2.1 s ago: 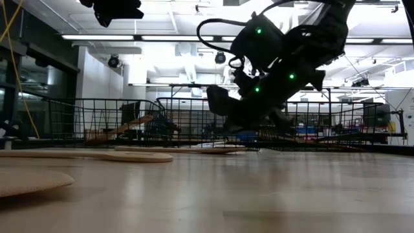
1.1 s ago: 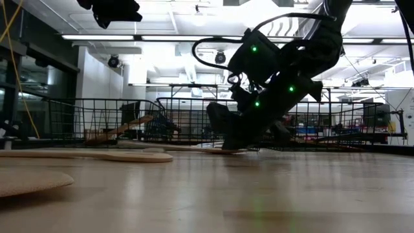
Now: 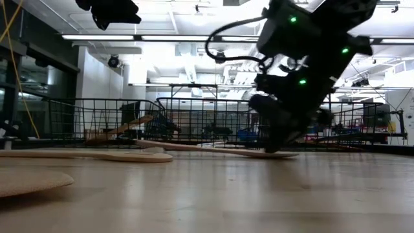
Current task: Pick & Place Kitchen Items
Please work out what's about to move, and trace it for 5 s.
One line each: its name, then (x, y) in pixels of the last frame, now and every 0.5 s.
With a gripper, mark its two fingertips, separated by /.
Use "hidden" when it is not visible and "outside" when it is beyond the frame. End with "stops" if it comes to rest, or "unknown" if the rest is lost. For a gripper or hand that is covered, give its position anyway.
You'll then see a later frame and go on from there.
wooden spatula: (220, 150) (268, 152) (279, 155) (279, 155) (279, 155) (279, 155) (279, 155) (279, 155) (280, 155) (284, 155) (286, 145)
robot's left gripper: (142, 17)/(140, 6) (142, 16)/(140, 5) (142, 16)/(140, 4) (142, 16)/(140, 4) (140, 20)/(137, 9) (138, 23)/(135, 13) stops
robot's right gripper: (270, 153)/(270, 153) (310, 155)/(310, 155) (320, 133)/(321, 133) (291, 108)/(291, 112) (267, 93)/(271, 101) (271, 128)/(279, 131) (271, 149)/(279, 148) (273, 156)/(280, 155) (280, 165)/(283, 163) (286, 163)/(287, 162) (291, 149)/(291, 148)

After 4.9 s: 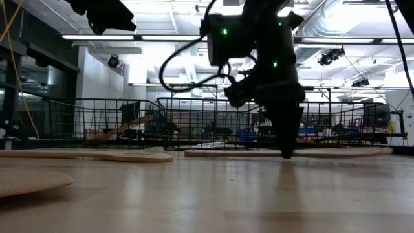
wooden spatula: (290, 153) (271, 115) (253, 77) (239, 48) (244, 52) (241, 50) (221, 52) (213, 56) (206, 59) (202, 65) (174, 50)
robot's left gripper: (137, 24)/(135, 13) (137, 24)/(135, 13) (142, 21)/(140, 13) outside (190, 5)/outside (212, 0)/outside outside outside outside outside outside
robot's right gripper: (291, 152)/(291, 151) (297, 130)/(297, 129) (273, 66)/(275, 66) (237, 45)/(239, 47) (243, 45)/(245, 47) (242, 35)/(243, 38) (222, 40)/(223, 43) (205, 46)/(206, 49) (205, 47)/(207, 51) (207, 41)/(212, 51) (226, 41)/(231, 55)

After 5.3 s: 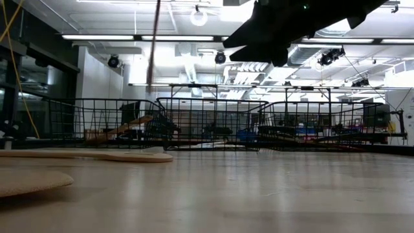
wooden spatula: (154, 38) (135, 60) (124, 93) (120, 105) (116, 107) (112, 108) (111, 119) stops
robot's left gripper: outside (161, 39)/(163, 42) (151, 77)/(152, 81) (148, 93)/(148, 96) (145, 97)/(143, 100) (137, 102)/(135, 105) (137, 101)/(135, 105) (148, 81)/(149, 85) (146, 100)/(146, 100) (143, 107)/(143, 107) (139, 105)/(139, 105)

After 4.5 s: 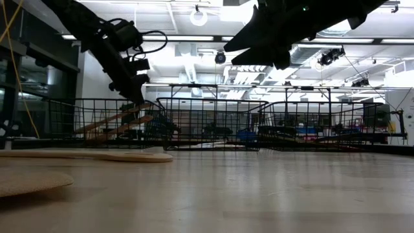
robot's left gripper: (143, 107)/(143, 107) (139, 105)/(139, 105) (136, 96)/(136, 96) (133, 104)/(133, 104) (139, 108)/(139, 108) (139, 94)/(139, 94) (144, 97)/(144, 97) (146, 106)/(146, 106) (141, 112)/(141, 112) (134, 105)/(134, 105) (135, 66)/(135, 66)
robot's right gripper: (227, 48)/(234, 61) (227, 49)/(234, 61) (228, 51)/(234, 63) (230, 56)/(237, 68) (230, 56)/(237, 68) (230, 57)/(237, 68) stops

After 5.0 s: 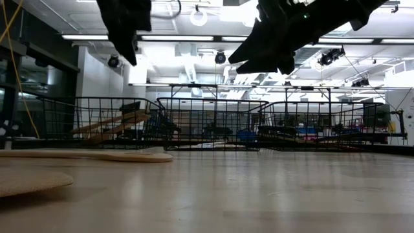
slotted wooden spoon: (79, 155) (79, 155) (79, 155) (79, 155) (79, 155) (79, 155) (79, 155) (82, 154) (86, 153) (97, 114) (115, 61)
robot's left gripper: (135, 66)/(135, 66) (117, 48)/(117, 48) (80, 84)/(80, 84) (48, 104)/(48, 104) (35, 128)/(15, 126) (29, 143)/(3, 145) (13, 159)/outside (7, 160)/outside (24, 148)/(17, 148) (46, 119)/(40, 117) (83, 54)/(83, 54)
robot's right gripper: (231, 60)/(238, 70) (233, 62)/(239, 72) (233, 61)/(239, 72) (233, 61)/(239, 72) (233, 61)/(239, 72) (233, 61)/(239, 72) (233, 63)/(239, 73) (234, 63)/(239, 74) (235, 65)/(240, 75) stops

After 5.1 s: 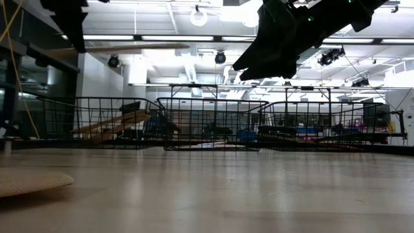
slotted wooden spoon: (119, 49) (120, 58) (116, 75) (113, 85) (110, 95) (107, 104) (107, 108) (99, 118) (102, 120) (105, 122) (108, 124)
robot's left gripper: (84, 50)/(84, 50) (94, 58)/(96, 60) (88, 72)/(89, 75) (87, 74)/(87, 77) (69, 89)/(68, 92) (77, 96)/(76, 100) (79, 99)/(78, 102) (80, 95)/(77, 105) (89, 86)/(88, 96) (92, 78)/(91, 87) (100, 76)/(97, 79)

